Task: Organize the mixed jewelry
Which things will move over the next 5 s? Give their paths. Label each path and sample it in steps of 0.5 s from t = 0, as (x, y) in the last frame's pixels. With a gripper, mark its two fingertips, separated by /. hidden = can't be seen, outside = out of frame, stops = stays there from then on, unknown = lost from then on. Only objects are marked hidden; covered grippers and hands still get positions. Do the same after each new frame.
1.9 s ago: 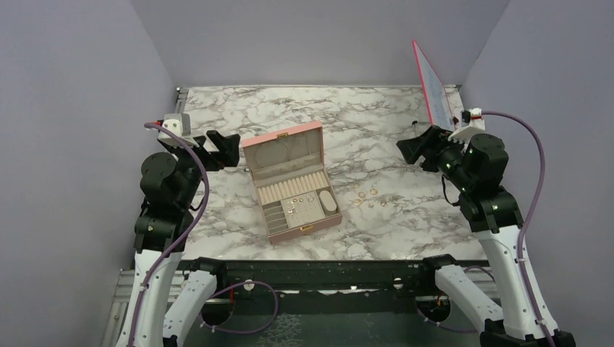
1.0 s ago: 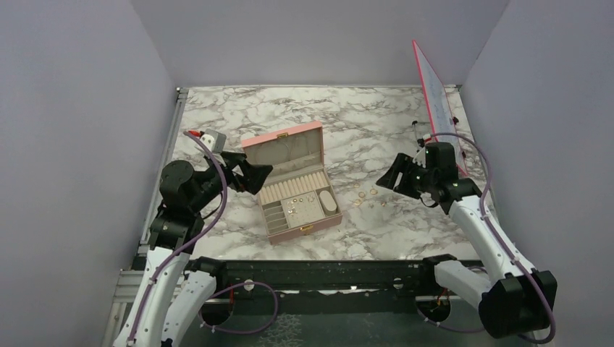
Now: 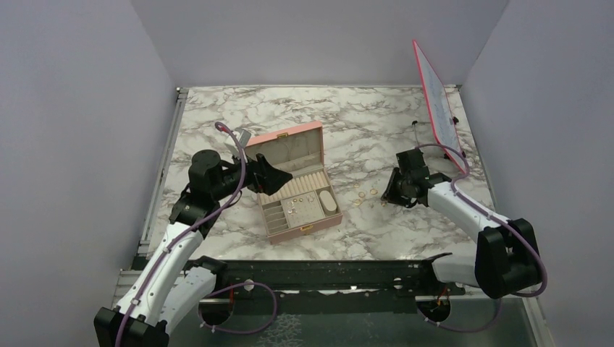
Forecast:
small gold earring: (383, 203) (383, 203) (383, 203) (371, 186) (355, 179) (341, 174) stops
robot's left gripper: (275, 168)/(292, 174) (276, 169)/(292, 174) (277, 169)/(292, 174) (285, 174)/(301, 174) (318, 191)/(331, 181) (333, 186)/(339, 174) (338, 179)/(341, 169) (339, 178)/(340, 174) stops
robot's right gripper: (383, 198)/(389, 200) (385, 202)/(388, 203) (386, 202)/(386, 202) (375, 184)/(375, 184) (353, 173)/(353, 173) (343, 172)/(343, 172) (341, 176)/(341, 176) stops

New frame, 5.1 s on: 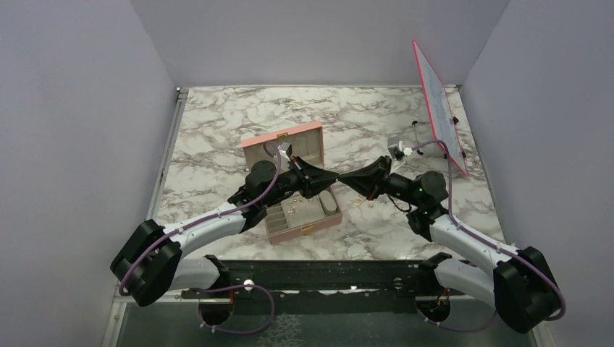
robot's left gripper: (340, 176)/(340, 175) (335, 184)/(335, 184) (310, 181)/(311, 181) (301, 198)/(302, 198) (298, 202)/(298, 202) stops
robot's right gripper: (340, 176)/(340, 176) (347, 176)/(352, 167) (350, 178)/(358, 174) (352, 179)/(362, 178) stops

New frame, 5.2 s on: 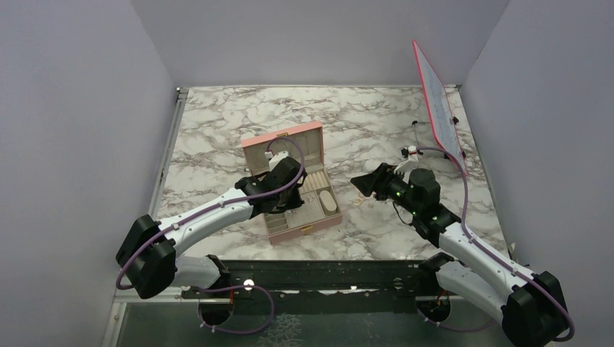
robot's left gripper: (300, 202)/(301, 202) (300, 203)/(301, 202) (299, 203)/(299, 203) (300, 203)/(300, 203) (300, 203)/(300, 203) (299, 204)/(302, 203) (295, 202)/(306, 199) (294, 186)/(318, 183) (311, 184)/(328, 184) (316, 184)/(330, 184) (318, 185)/(331, 185)
robot's right gripper: (352, 179)/(362, 180) (352, 180)/(362, 181) (352, 181)/(362, 182) (352, 181)/(362, 182) (352, 181)/(362, 182) (353, 181)/(363, 182) (357, 184)/(368, 185) (363, 195)/(379, 197) (366, 205)/(378, 205) (367, 204)/(374, 204) (369, 202)/(370, 202)

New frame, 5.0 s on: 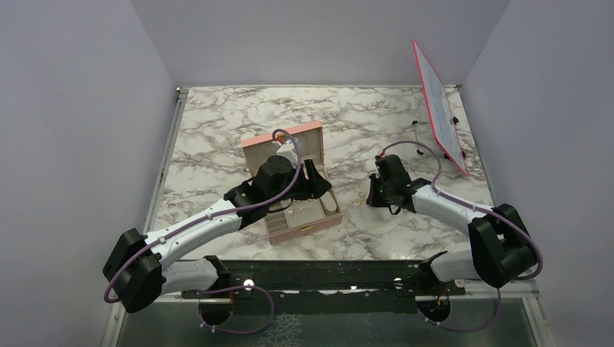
robot's right gripper: (369, 202)/(370, 202) (366, 202)/(370, 202) (364, 204)/(371, 204) (362, 204)/(369, 204) (361, 201)/(368, 201) (362, 202)/(364, 202) (360, 197)/(360, 197) (344, 189)/(344, 188) (333, 193)/(333, 192) (340, 193)/(341, 192) (369, 209)/(370, 209)

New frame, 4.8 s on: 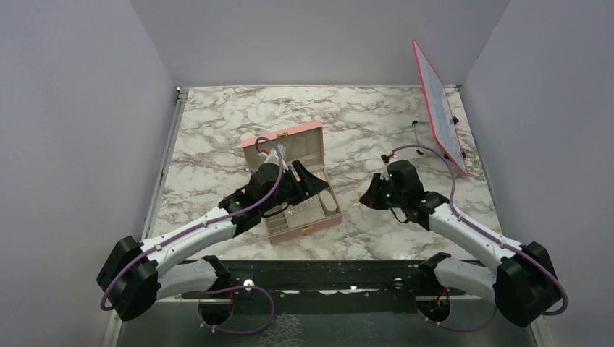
robot's left gripper: (316, 190)/(327, 184) (316, 192)/(327, 187) (316, 193)/(327, 187) (316, 193)/(327, 187) (316, 193)/(327, 188) (316, 195)/(328, 189) (327, 199)/(344, 194) (339, 198)/(350, 197) (334, 193)/(346, 191) (349, 197)/(357, 197) (353, 194)/(359, 194)
robot's right gripper: (361, 200)/(362, 200) (372, 213)/(375, 213) (372, 210)/(377, 211) (373, 210)/(376, 210) (373, 211)/(375, 212) (373, 210)/(373, 210) (360, 193)/(360, 193) (353, 194)/(353, 194) (353, 193)/(353, 193) (355, 187)/(355, 187) (356, 186)/(356, 186)

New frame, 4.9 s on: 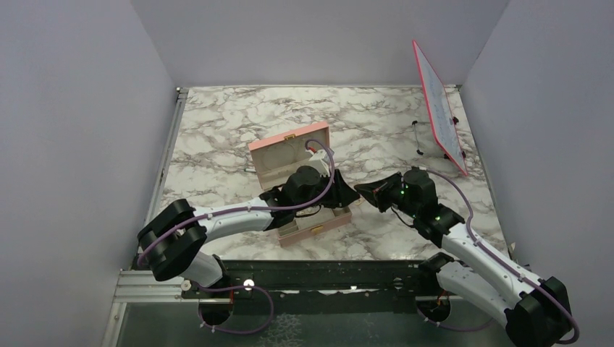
small gold earring: (354, 187) (354, 187) (354, 188) hidden hidden hidden hidden hidden (360, 199) (364, 180) (365, 172)
robot's left gripper: (352, 194)/(359, 195) (355, 191)/(359, 192) (357, 190)/(357, 190) (355, 192)/(356, 192) (354, 193)/(357, 193) (353, 195)/(356, 195) (353, 195)/(356, 196) (352, 196)/(356, 196) (346, 190)/(364, 190) (348, 183)/(363, 175) (362, 177)/(368, 169)
robot's right gripper: (356, 186)/(356, 186) (356, 187)/(356, 187) (357, 188)/(357, 188) (368, 193)/(373, 199) (365, 213)/(375, 216) (365, 219)/(371, 221) (366, 221)/(369, 222) (367, 221)/(367, 221) (363, 199)/(363, 199) (366, 172)/(366, 172) (365, 170)/(365, 170)

